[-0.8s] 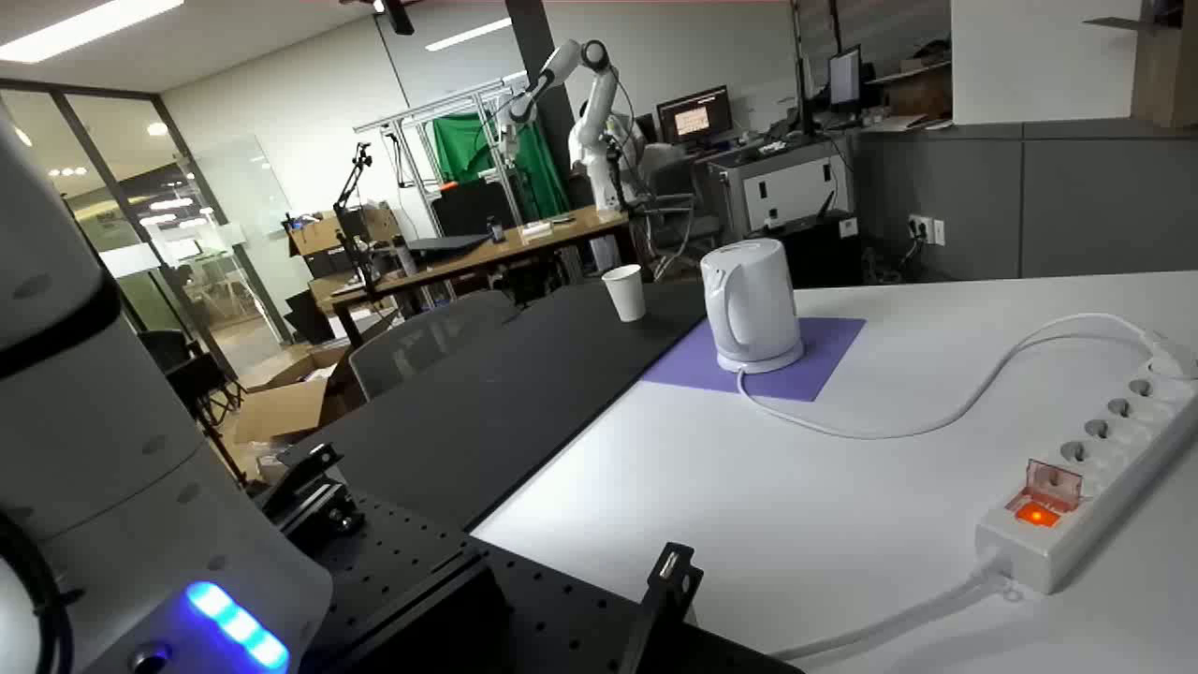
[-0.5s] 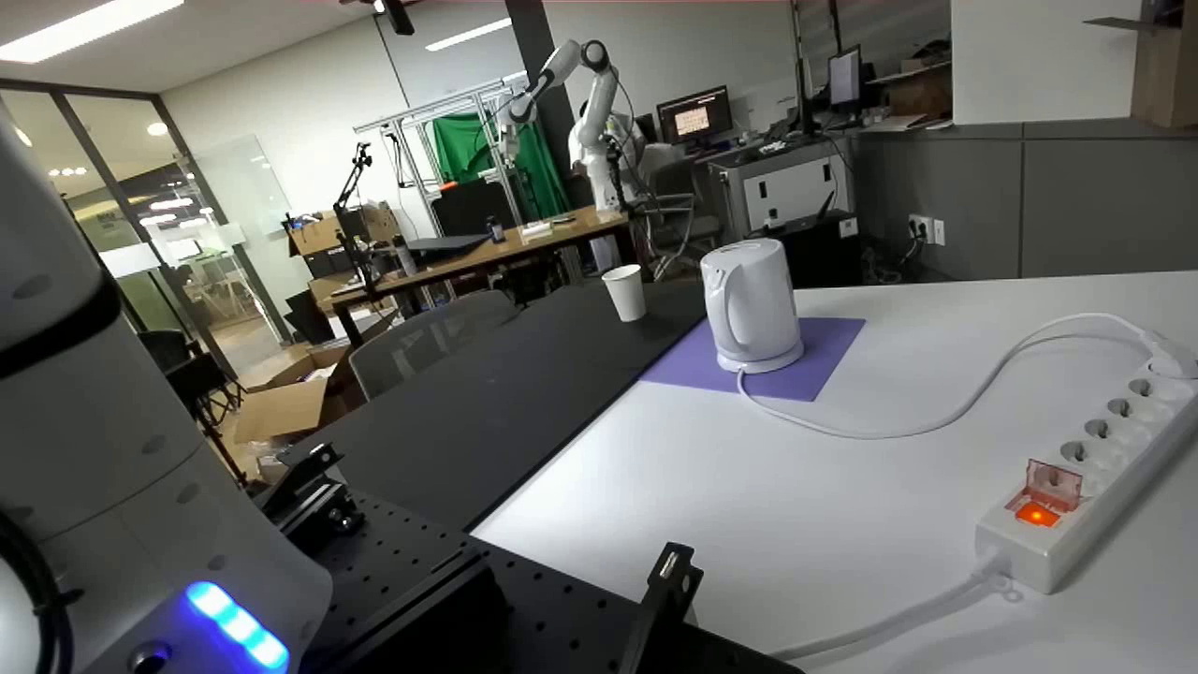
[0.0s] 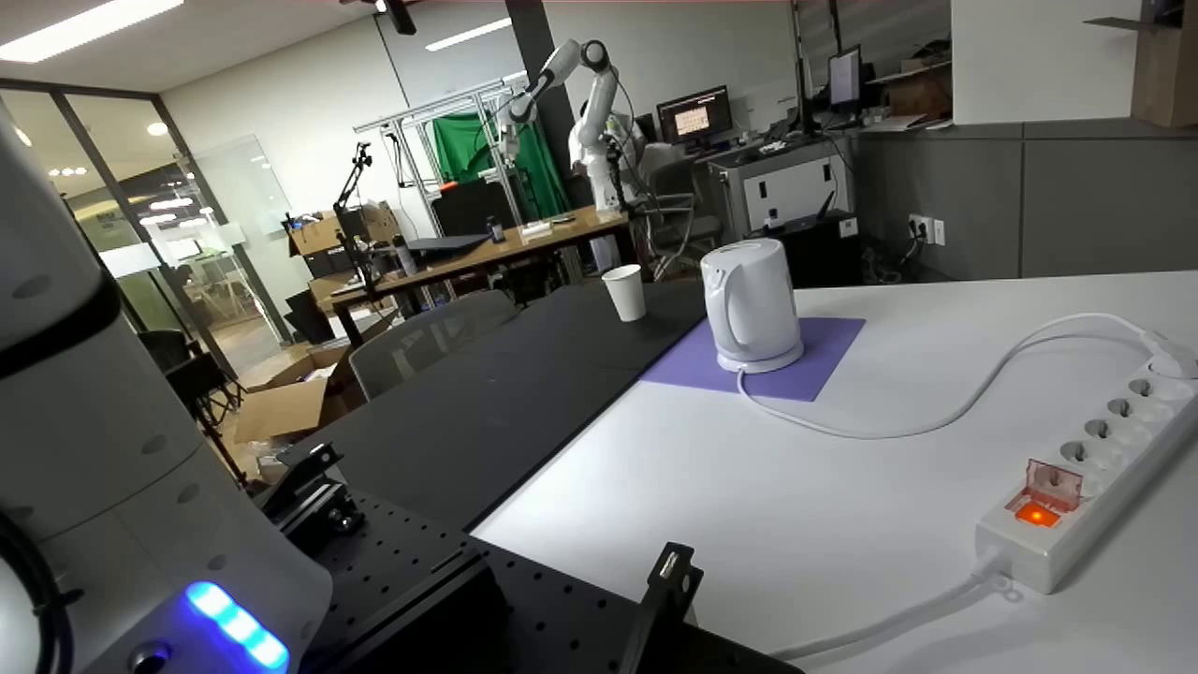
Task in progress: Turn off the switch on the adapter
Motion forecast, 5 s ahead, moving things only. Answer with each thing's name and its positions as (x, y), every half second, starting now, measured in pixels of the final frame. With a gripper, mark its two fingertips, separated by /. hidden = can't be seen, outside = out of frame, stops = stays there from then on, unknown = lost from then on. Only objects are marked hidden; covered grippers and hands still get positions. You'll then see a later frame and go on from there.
black robot gripper: (402, 34)/(410, 32) (557, 25)/(564, 23) (725, 118)/(733, 115) (895, 218)/(902, 214) (923, 236)/(930, 232) (919, 276)/(927, 273) (980, 376)/(988, 372) (1031, 464)/(1040, 460) (1028, 487)/(1038, 483) (1035, 502)/(1045, 498) (1041, 517)/(1052, 513)

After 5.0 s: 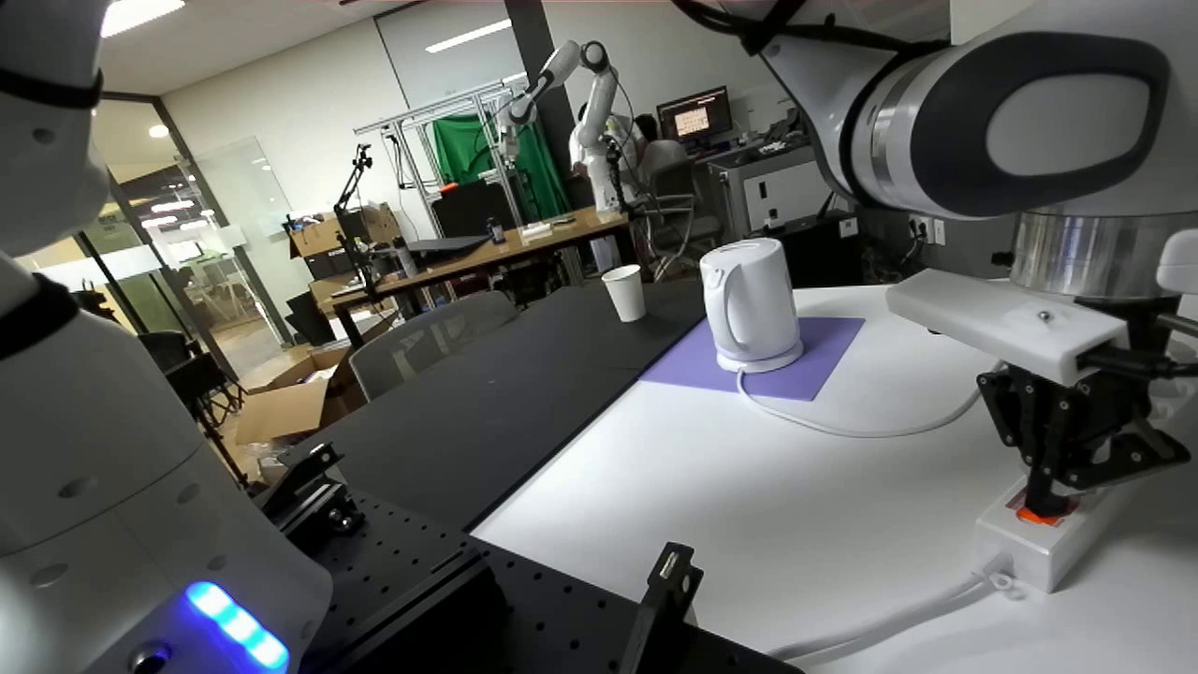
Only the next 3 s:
black robot gripper: (1041, 517)/(1052, 513) (1042, 517)/(1054, 513) (1036, 517)/(1047, 511) (1013, 511)/(1027, 500) (993, 391)/(1041, 367) (968, 271)/(1057, 231) (887, 146)/(1106, 67)

